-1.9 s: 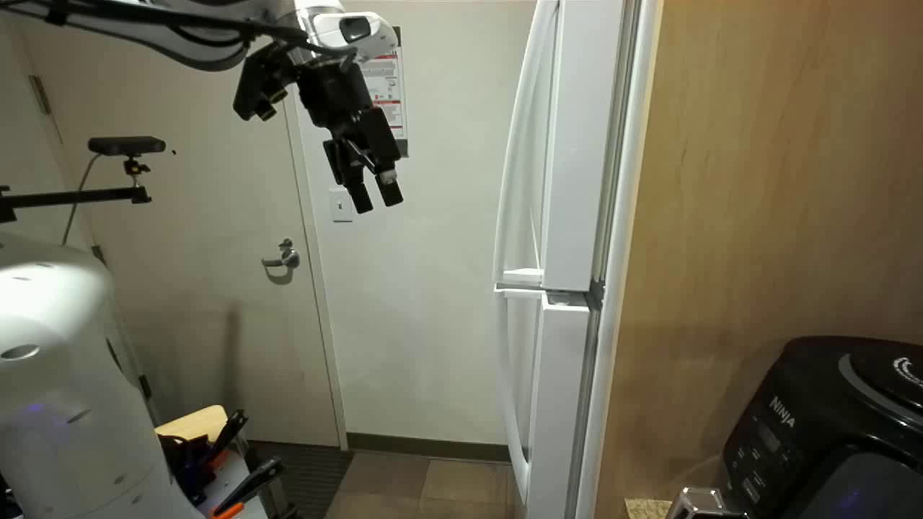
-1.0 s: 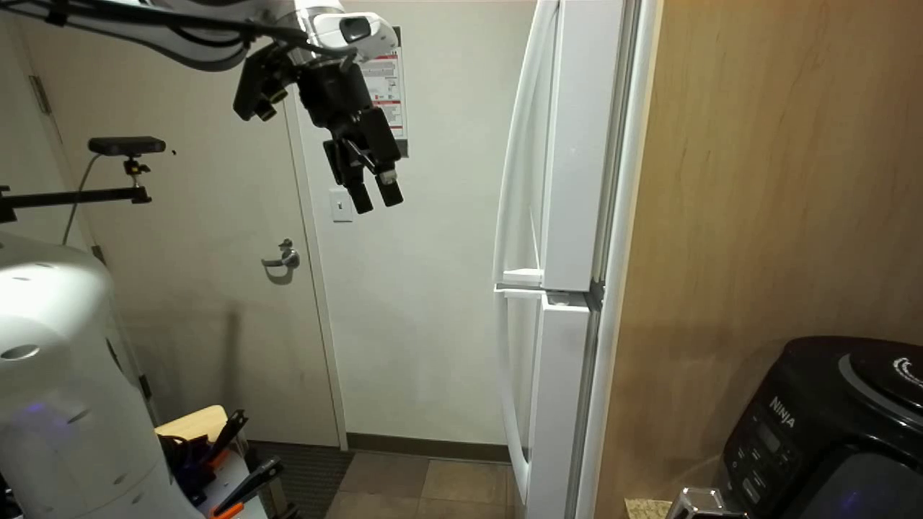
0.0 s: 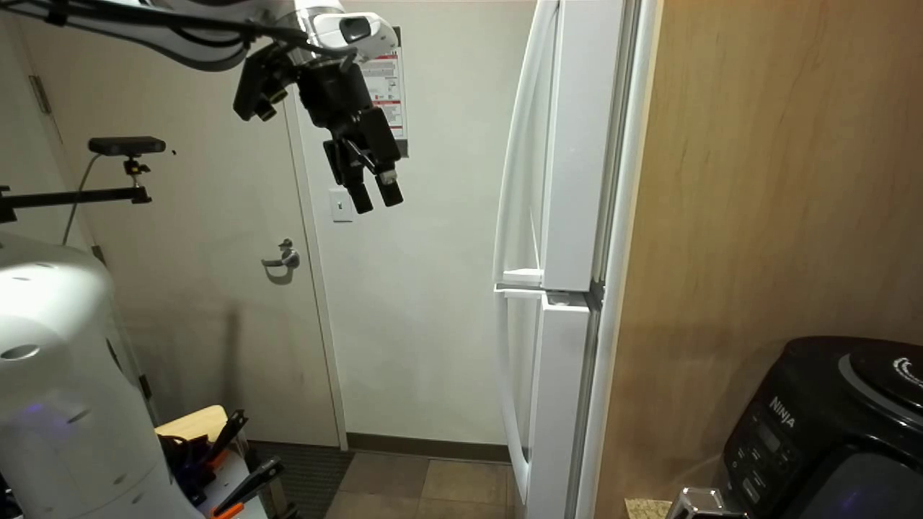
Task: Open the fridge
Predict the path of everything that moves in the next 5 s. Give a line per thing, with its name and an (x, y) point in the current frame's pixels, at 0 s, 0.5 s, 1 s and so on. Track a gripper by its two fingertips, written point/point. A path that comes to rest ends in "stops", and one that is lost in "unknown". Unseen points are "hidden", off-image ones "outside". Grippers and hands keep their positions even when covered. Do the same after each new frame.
gripper: (394, 204)/(368, 211) (394, 204)/(368, 211) (394, 204)/(368, 211) (387, 231)/(362, 234) (373, 289)/(349, 284) (395, 309)/(366, 304) (434, 335)/(399, 326) (447, 346)/(408, 337) (448, 341)/(408, 334) (460, 323)/(420, 320) (484, 324)/(444, 320)

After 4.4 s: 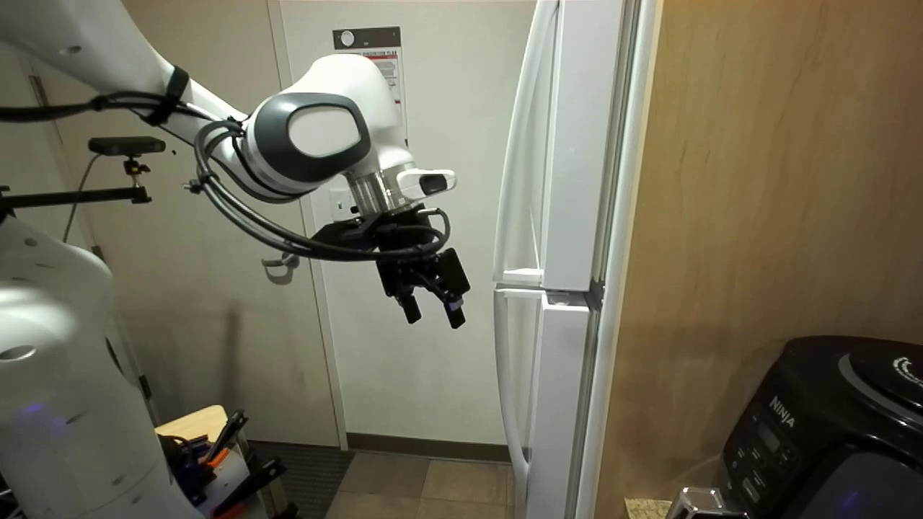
gripper: (457, 325)/(417, 321) (479, 324)/(439, 320) (502, 316)/(461, 314) (515, 306)/(473, 308) (514, 306)/(472, 308) (511, 309)/(470, 310) (507, 325)/(468, 322) (510, 313)/(471, 313) (517, 310)/(477, 313) (526, 296)/(484, 306) (524, 297)/(495, 305)

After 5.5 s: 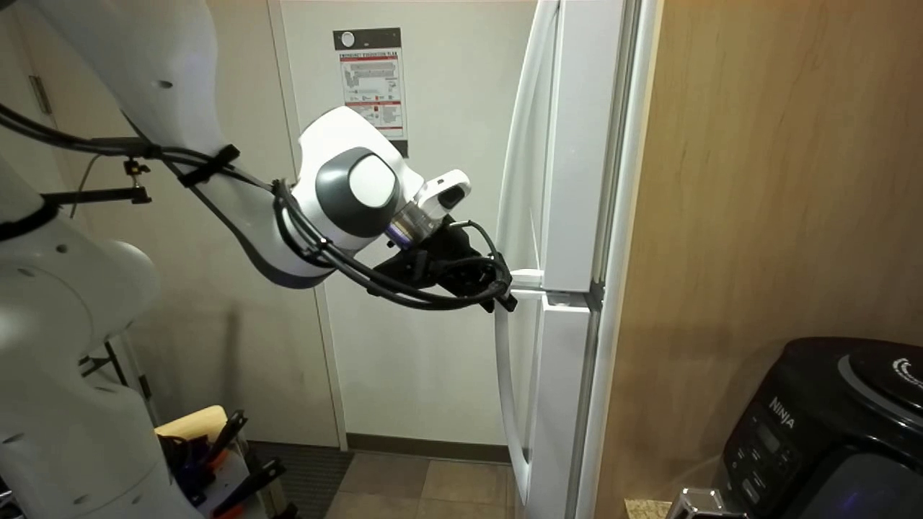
gripper: (512, 306)/(493, 308) (503, 314)/(491, 312) (491, 313)/(486, 311) (409, 264)/(408, 264) (400, 256)/(390, 253) (402, 257)/(388, 253) (421, 276)/(390, 270) (453, 293)/(418, 289) (479, 321)/(446, 318) (492, 320)/(459, 319) (490, 320)/(457, 321)

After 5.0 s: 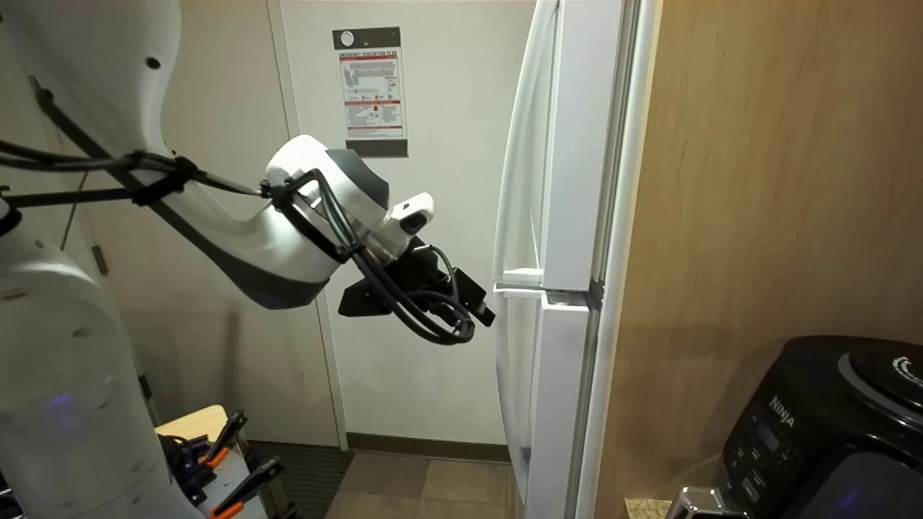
white lower fridge door: (548, 401) (548, 401) (548, 401) (548, 401) (548, 401) (547, 401) (543, 400) (520, 394) (485, 386) (473, 383) (478, 383)
gripper: (490, 320)/(457, 321) (503, 337)/(471, 334) (511, 320)/(480, 317) (517, 310)/(487, 306) (529, 318)/(504, 314) (524, 319)/(512, 317) (517, 316)/(507, 313) (473, 312)/(464, 309) (406, 304)/(393, 300) (381, 308)/(350, 301) (371, 324)/(332, 317)

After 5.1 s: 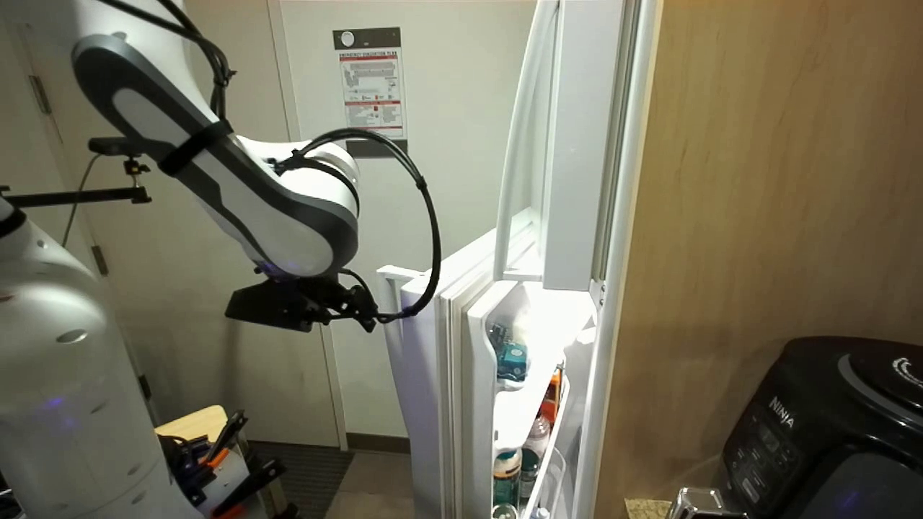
white lower fridge door: (479, 383) (503, 389) (532, 397) (548, 401) (547, 401) (543, 400) (516, 393) (469, 381) (448, 377) (441, 375) (440, 375)
gripper: (370, 327)/(331, 320) (397, 316)/(358, 313) (475, 322)/(441, 323) (524, 340)/(490, 340) (523, 339)/(501, 336) (508, 340)/(495, 337) (460, 333)/(449, 329) (344, 326)/(332, 324) (302, 316)/(265, 315) (266, 319)/(216, 319) (337, 321)/(292, 320)

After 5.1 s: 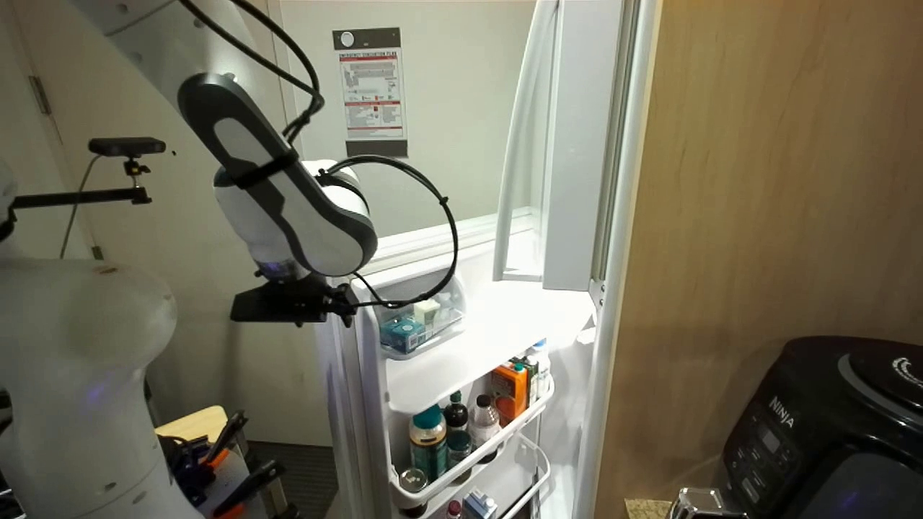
white lower fridge door: (440, 375) (443, 375) (448, 376) (456, 379) (459, 379) (449, 376) (438, 373) stops
gripper: (347, 323)/(304, 323) (410, 333)/(367, 331) (412, 310)/(376, 306) (438, 302)/(423, 300) (468, 335)/(466, 335) (434, 330)/(428, 329) (384, 320)/(362, 317) (361, 286)/(324, 285) (361, 269)/(324, 270) (410, 319)/(375, 313) (474, 333)/(450, 325)

